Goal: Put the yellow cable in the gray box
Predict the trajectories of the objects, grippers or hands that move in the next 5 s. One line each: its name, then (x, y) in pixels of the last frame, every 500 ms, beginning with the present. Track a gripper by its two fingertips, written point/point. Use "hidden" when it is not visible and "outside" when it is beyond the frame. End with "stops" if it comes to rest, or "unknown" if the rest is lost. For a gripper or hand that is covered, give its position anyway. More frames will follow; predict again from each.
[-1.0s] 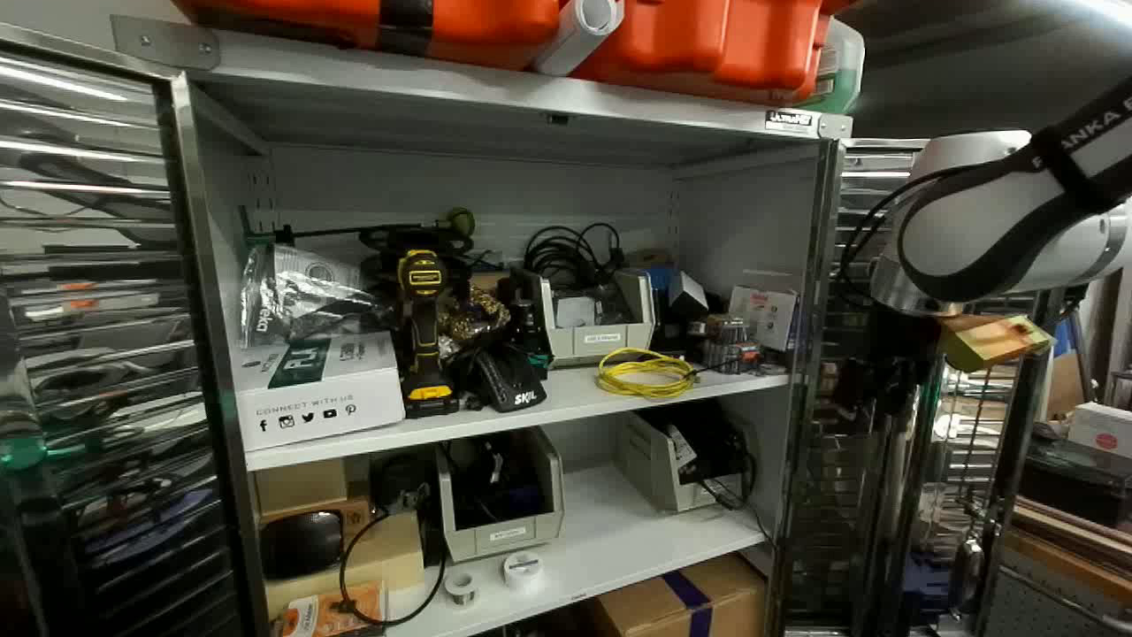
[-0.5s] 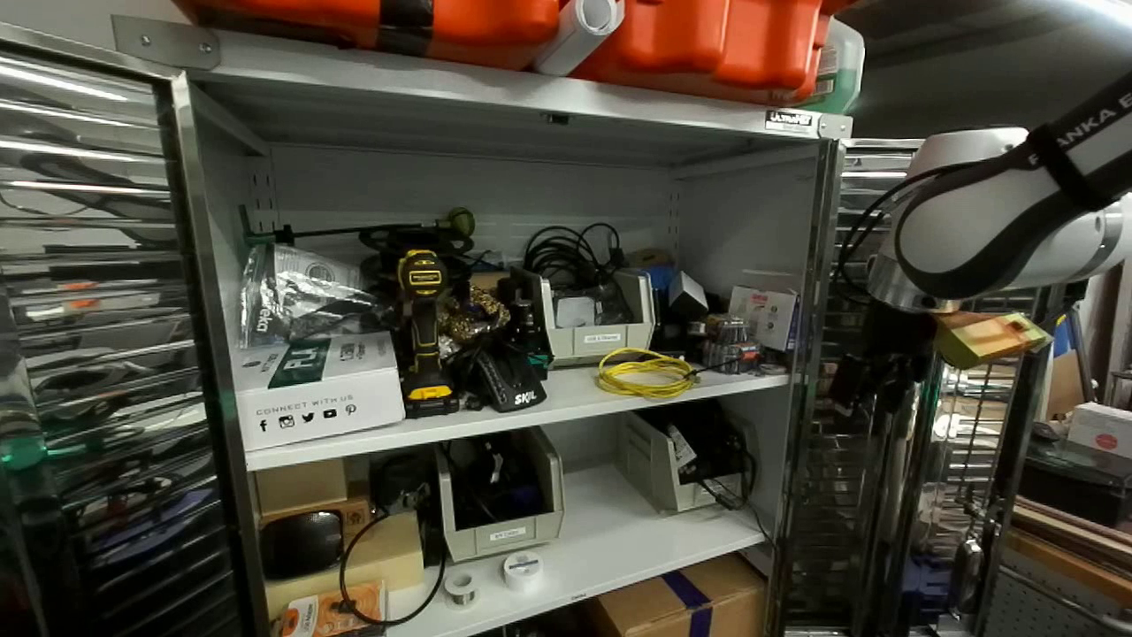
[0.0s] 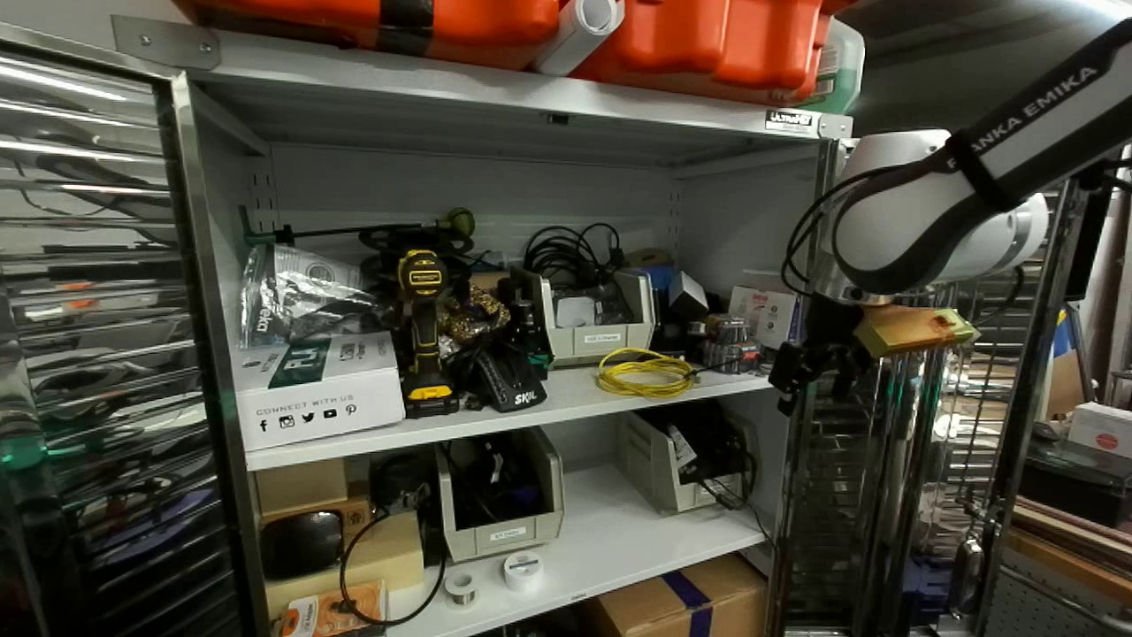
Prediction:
coiled yellow cable: (646, 372) (646, 372) (645, 372) (644, 373) (642, 375) (645, 364) (649, 349) (647, 297) (629, 269) (596, 271) (591, 287)
gripper: (836, 402)/(789, 415) (790, 374)/(736, 372) (727, 364)/(676, 359) (708, 380)/(660, 378) (697, 384)/(677, 384) (699, 385)/(687, 386) (700, 349)/(688, 349) (706, 294)/(695, 294) (679, 264)/(669, 262) (637, 268)/(628, 266) (617, 269)/(601, 266)

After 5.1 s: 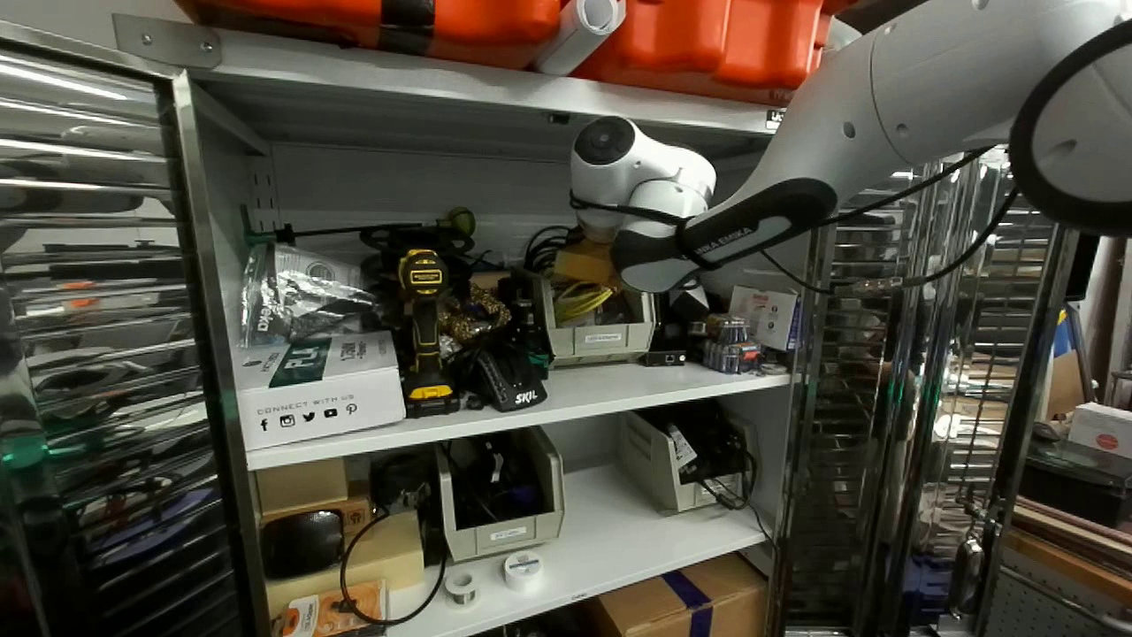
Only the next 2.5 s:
coiled yellow cable: (591, 290) (592, 308) stops
gripper: (617, 268)/(597, 264) (627, 264)/(581, 258) (661, 290)/(612, 286) (677, 299)/(626, 300) (706, 319)/(652, 326) (806, 272)/(751, 280)

